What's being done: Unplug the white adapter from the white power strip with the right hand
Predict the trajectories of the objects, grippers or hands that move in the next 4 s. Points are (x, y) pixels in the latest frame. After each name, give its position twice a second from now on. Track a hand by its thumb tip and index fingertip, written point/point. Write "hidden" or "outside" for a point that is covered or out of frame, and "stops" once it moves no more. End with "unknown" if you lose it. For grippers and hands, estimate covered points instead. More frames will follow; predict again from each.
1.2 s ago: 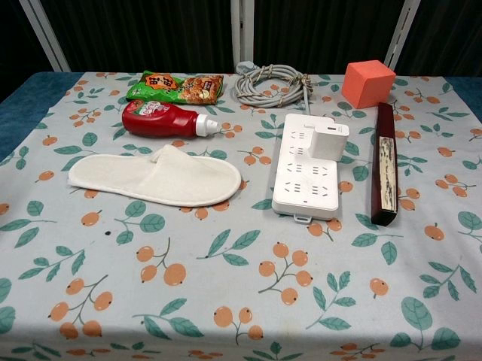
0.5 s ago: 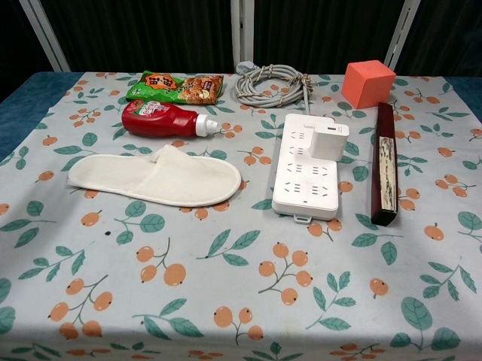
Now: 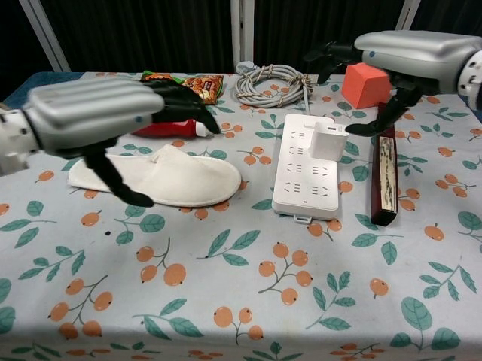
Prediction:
white adapter: (328, 141) (328, 141) (328, 141) (330, 142) (333, 142) (339, 134) (368, 125) (422, 133) (450, 145)
left robot hand: (151, 203)/(218, 131) (226, 227)/(292, 167) (249, 239)/(311, 183) (256, 240)/(313, 186) (259, 238)/(313, 187) (259, 236)/(312, 187) (227, 213)/(279, 154) (145, 155)/(183, 74) (50, 106)/(49, 15)
right robot hand: (347, 129)/(319, 82) (329, 148)/(308, 114) (327, 161)/(310, 133) (324, 159)/(311, 143) (322, 153)/(312, 146) (327, 142)/(317, 135) (351, 129)/(342, 122) (387, 124)/(378, 113) (389, 102)/(374, 66)

